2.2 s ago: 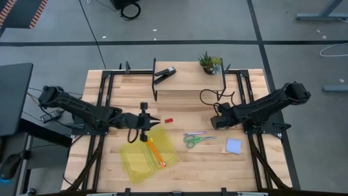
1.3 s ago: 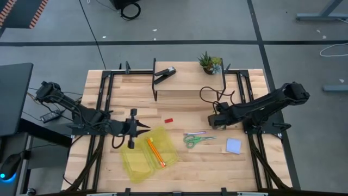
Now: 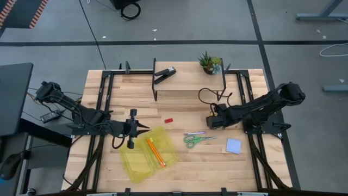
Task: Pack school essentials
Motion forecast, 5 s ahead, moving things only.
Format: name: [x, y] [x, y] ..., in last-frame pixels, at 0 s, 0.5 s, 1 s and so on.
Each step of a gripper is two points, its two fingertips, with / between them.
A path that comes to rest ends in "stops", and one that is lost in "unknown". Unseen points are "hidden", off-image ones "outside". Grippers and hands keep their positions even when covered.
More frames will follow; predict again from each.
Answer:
crayon box: [217, 121] [215, 121] [215, 121] [210, 120] [201, 119] [182, 117] [171, 124] [165, 133] [158, 143] stops
robot's left gripper: [150, 128]/[149, 130] [149, 128]/[149, 130] [149, 128]/[149, 130] [150, 126]/[149, 128] [150, 124]/[150, 126] [146, 117]/[146, 120] [140, 108]/[141, 111] [140, 107]/[141, 110] [141, 109]/[142, 111] [142, 116]/[143, 118] [142, 116]/[143, 119]
robot's right gripper: [212, 121]/[224, 119] [210, 122]/[222, 118] [210, 123]/[221, 118] [212, 125]/[219, 119] [204, 126]/[209, 118] [186, 126]/[188, 115] [167, 133]/[171, 123] [155, 144]/[163, 135] [152, 147]/[160, 140] [153, 142]/[161, 134] [153, 142]/[163, 134]

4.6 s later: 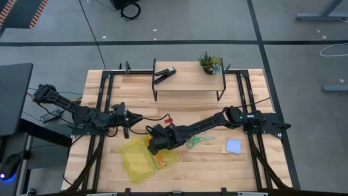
green scissors: [197, 140] [197, 140] [197, 140] [197, 140] [197, 140] [197, 140] [198, 141] [198, 142] [196, 142] [183, 144] [167, 146]
robot's right gripper: [153, 142]/[161, 134] [153, 142]/[163, 133] [160, 132]/[168, 121] [172, 126]/[175, 114] [185, 138]/[184, 127] [188, 147]/[185, 138] [192, 147]/[190, 139] [191, 147]/[189, 143] [188, 146]/[187, 142] [174, 143]/[174, 139] [154, 140]/[156, 136]

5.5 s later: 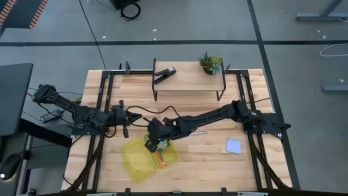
robot's right gripper: [149, 137]/[151, 134] [150, 139]/[152, 136] [154, 139]/[156, 135] [157, 140]/[159, 137] [155, 143]/[158, 138] [157, 142]/[160, 137] [173, 137]/[176, 131] [186, 134]/[188, 128] [194, 132]/[196, 126] [205, 137]/[206, 131] [203, 136]/[204, 131]

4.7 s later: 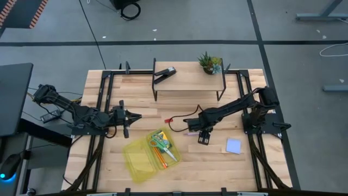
purple pen: [195, 133] [195, 133] [195, 133] [186, 137] [178, 140] [170, 144] [165, 151] [160, 160] hidden hidden hidden
robot's right gripper: [204, 136]/[206, 130] [205, 137]/[205, 133] [204, 137]/[204, 136] [195, 137]/[195, 136] [185, 144]/[186, 143] [176, 154]/[177, 153] [171, 165]/[172, 164] [163, 173]/[164, 172] [166, 169]/[168, 169] stops

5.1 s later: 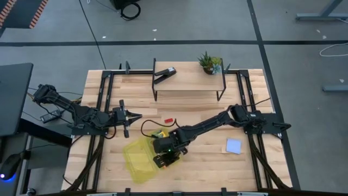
robot's right gripper: [167, 167]/[168, 166] [167, 166]/[169, 165] [170, 168]/[171, 167] [166, 163]/[168, 163] [164, 163]/[166, 161] [164, 160]/[167, 158] [176, 144]/[179, 141] [175, 131]/[177, 128] [176, 123]/[177, 119] [176, 120]/[176, 116] [178, 119]/[178, 116]

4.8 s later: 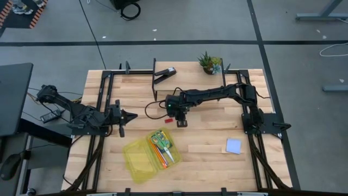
red eraser: [169, 120] [169, 120] [169, 120] [169, 120] [169, 120] [169, 120] [169, 120] [169, 121] [168, 122] [167, 128] [162, 151]
robot's right gripper: [177, 119]/[176, 115] [181, 119]/[181, 115] [180, 120]/[180, 116] [177, 118]/[176, 115] [174, 120]/[174, 116] [169, 123]/[167, 117] [171, 124]/[170, 118] [172, 123]/[171, 120] [173, 118]/[173, 116] [169, 130]/[169, 127] [165, 155]/[164, 152]

